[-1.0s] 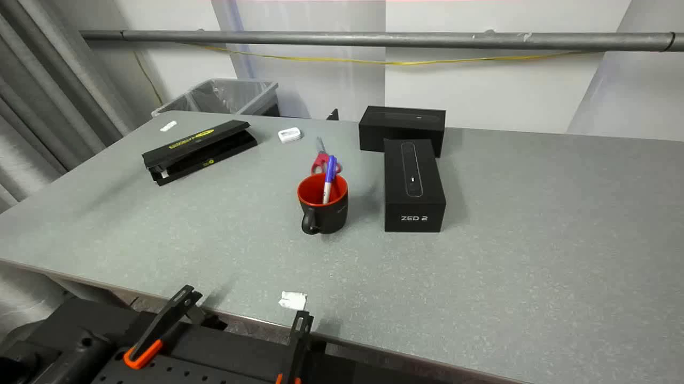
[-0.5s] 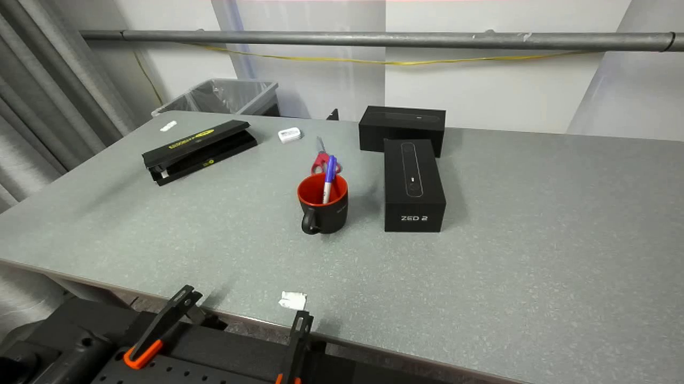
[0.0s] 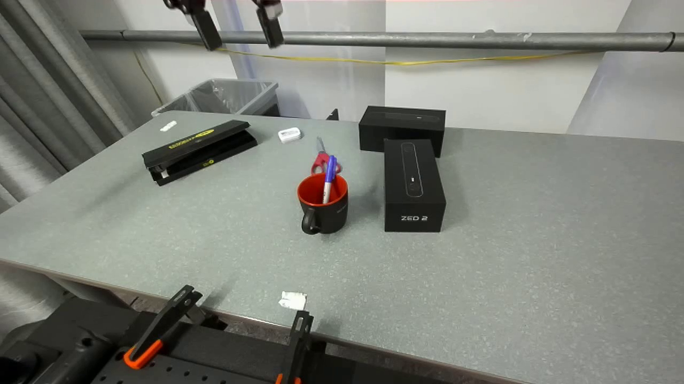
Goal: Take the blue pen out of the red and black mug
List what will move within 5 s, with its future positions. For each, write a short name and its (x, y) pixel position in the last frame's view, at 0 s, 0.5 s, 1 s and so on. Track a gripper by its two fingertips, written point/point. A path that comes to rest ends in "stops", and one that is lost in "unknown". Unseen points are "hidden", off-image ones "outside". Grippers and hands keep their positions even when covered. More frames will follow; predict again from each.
blue-capped marker pen: (328, 190) (328, 190) (328, 190) (328, 190) (328, 190) (328, 190) (328, 190) (328, 188) (325, 174) (280, 140) (241, 160)
gripper: (277, 44)/(221, 49) (312, 116)/(262, 116) (313, 117)/(263, 117) (325, 146)/(278, 143) (350, 158)/(307, 155) (352, 167)/(312, 164) (350, 173)/(321, 171) (341, 171)/(334, 171) (339, 157)/(333, 156) (294, 103)/(287, 104) (244, 141)/(237, 141)

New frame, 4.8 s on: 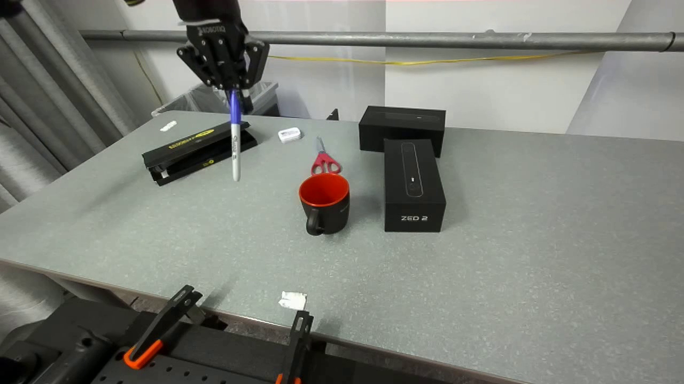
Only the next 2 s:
blue-capped marker pen: (235, 135) (249, 198) (246, 209) (242, 218) (238, 224)
gripper: (248, 113)/(241, 113) (259, 178)/(253, 178) (278, 194)/(269, 195) (288, 185)/(258, 188) (292, 180)/(254, 184)

